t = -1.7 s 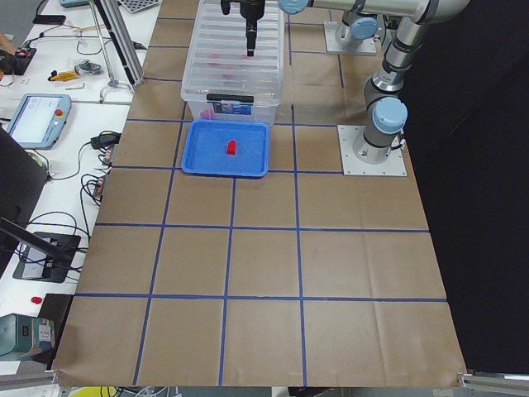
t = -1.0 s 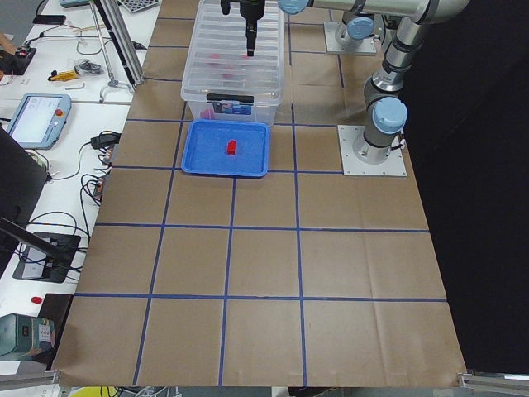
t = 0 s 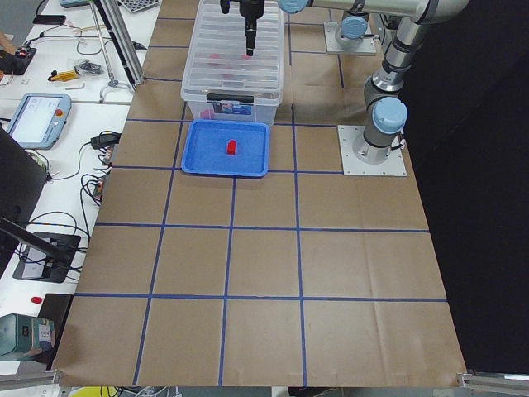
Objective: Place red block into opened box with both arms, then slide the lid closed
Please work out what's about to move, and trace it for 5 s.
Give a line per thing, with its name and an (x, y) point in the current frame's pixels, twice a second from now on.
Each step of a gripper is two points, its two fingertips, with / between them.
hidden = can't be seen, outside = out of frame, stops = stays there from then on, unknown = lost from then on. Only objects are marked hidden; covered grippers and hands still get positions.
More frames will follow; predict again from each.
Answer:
clear ribbed plastic lid: (237, 42) (237, 42) (237, 42) (238, 37) (239, 30) (240, 23) (241, 17) (242, 12) (242, 7) stops
robot's left gripper: (250, 56)/(250, 39) (250, 56)/(250, 39) (250, 56)/(250, 39) (250, 56)/(250, 39) (250, 56)/(250, 40) (250, 56)/(250, 39) (249, 57)/(250, 40) (246, 60)/(255, 45) (240, 68)/(260, 58) (239, 81)/(261, 72) (230, 97)/(253, 89)
robot's right gripper: outside (251, 3)/outside (249, 5)/outside (250, 4)/outside outside outside outside outside outside outside outside

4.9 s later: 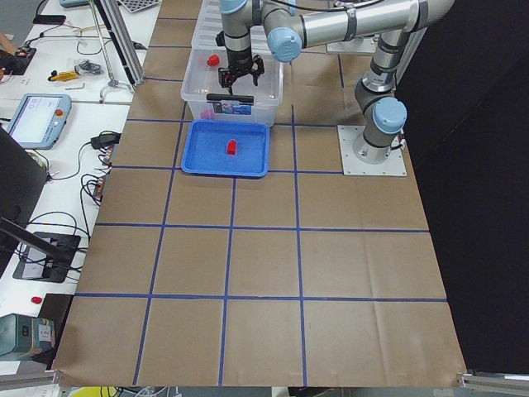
red block: (231, 147) (231, 147) (231, 147) (231, 147) (231, 147) (231, 147) (231, 127) (231, 104) (235, 81) stops
robot's left gripper: (232, 94)/(255, 86) (218, 113)/(241, 110) (213, 130)/(235, 131) (218, 143)/(239, 144) (225, 148)/(245, 149) (228, 149)/(237, 150) (223, 134)/(231, 135) (231, 108)/(240, 108) (233, 85)/(242, 84) (233, 69)/(242, 68) (234, 82)/(242, 81)

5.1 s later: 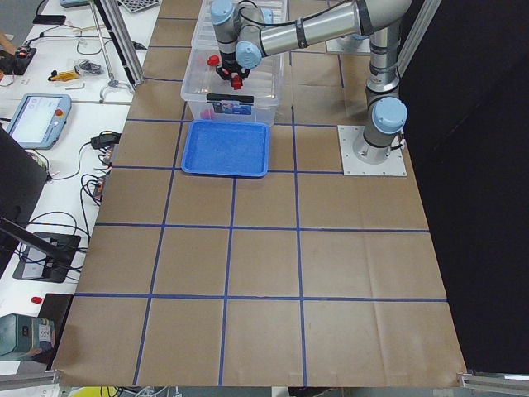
robot's left gripper: (234, 85)/(242, 84) (239, 99)/(247, 99) (239, 103)/(246, 102) (232, 100)/(247, 99) (228, 82)/(248, 79) (231, 60)/(253, 56) (232, 52)/(255, 47) (228, 50)/(249, 43) (229, 50)/(238, 37) stops

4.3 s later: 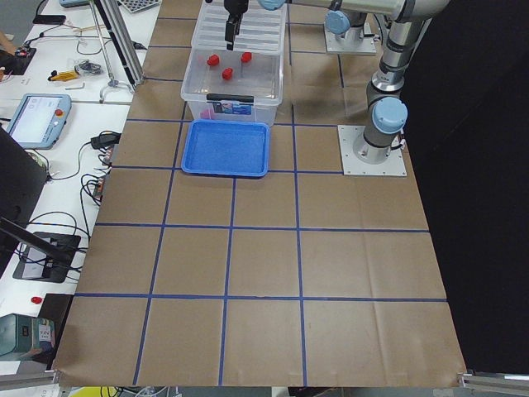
clear ribbed plastic lid: (242, 6) (242, 6) (242, 7) (241, 10) (241, 13) (240, 17) (240, 21) (239, 25) (239, 29) (239, 33) (238, 37)

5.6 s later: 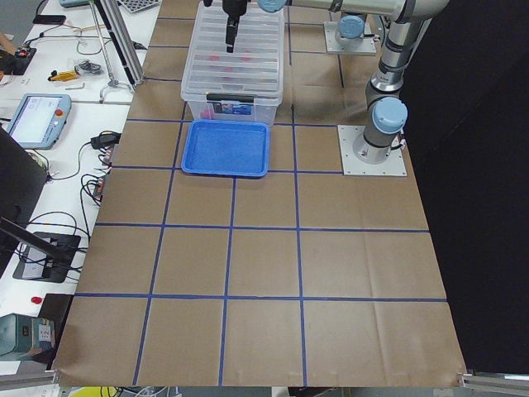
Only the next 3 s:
robot's right gripper: (250, 3)/outside outside outside outside outside outside outside

